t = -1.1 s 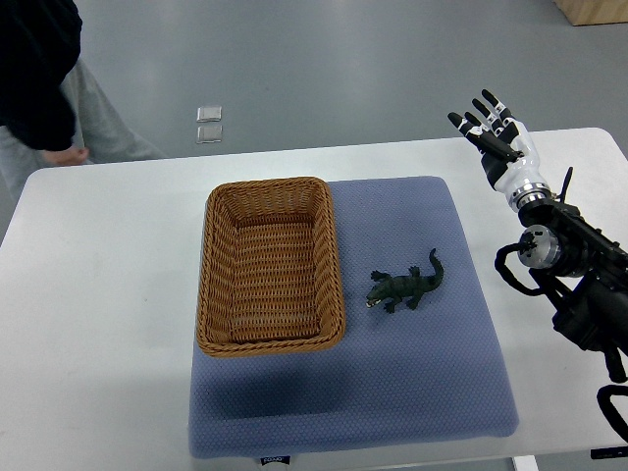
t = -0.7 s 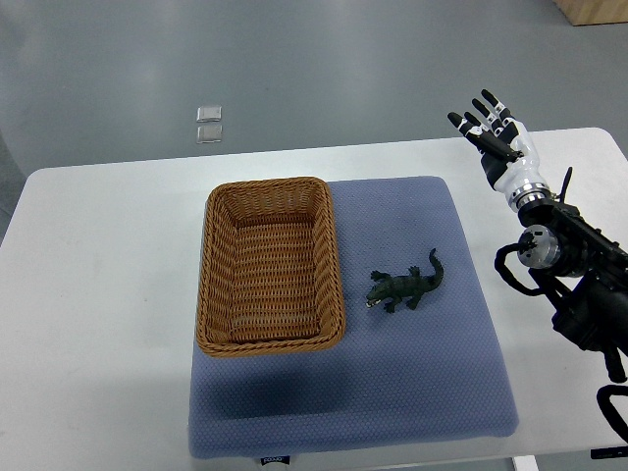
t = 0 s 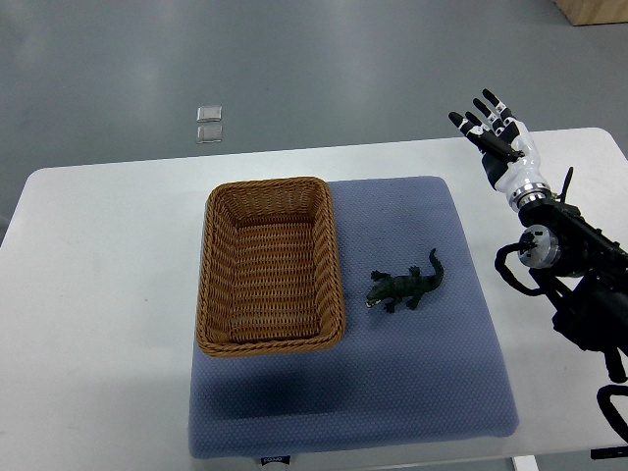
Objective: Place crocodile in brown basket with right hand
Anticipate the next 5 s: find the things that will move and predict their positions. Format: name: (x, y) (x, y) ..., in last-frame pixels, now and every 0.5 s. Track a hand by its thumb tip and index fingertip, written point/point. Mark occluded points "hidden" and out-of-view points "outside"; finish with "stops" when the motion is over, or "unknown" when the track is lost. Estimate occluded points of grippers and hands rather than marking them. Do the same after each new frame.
right white and black robot hand: (451, 116)/(486, 91) (457, 99)/(491, 71) (437, 107)/(462, 46) (410, 191)/(378, 119) (426, 266)/(361, 221) (435, 297)/(370, 256) (434, 304)/(372, 263) (436, 308)/(373, 273) (434, 299)/(384, 277) (432, 296)/(389, 276) (434, 288)/(392, 267)

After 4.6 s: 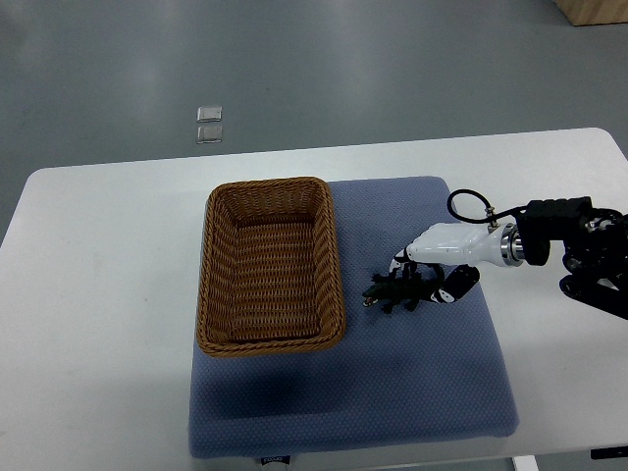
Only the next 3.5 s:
dark green toy crocodile: (403, 287) (406, 276) (397, 251) (358, 190) (308, 222) (257, 267) (260, 284) (260, 286)
right white and black robot hand: (432, 296)/(390, 276) (435, 286)/(394, 264) (427, 261)/(386, 239) (389, 201)/(346, 178) (340, 230)/(296, 209) (289, 272)/(244, 254) (288, 272)/(229, 240) (294, 192)/(260, 121)

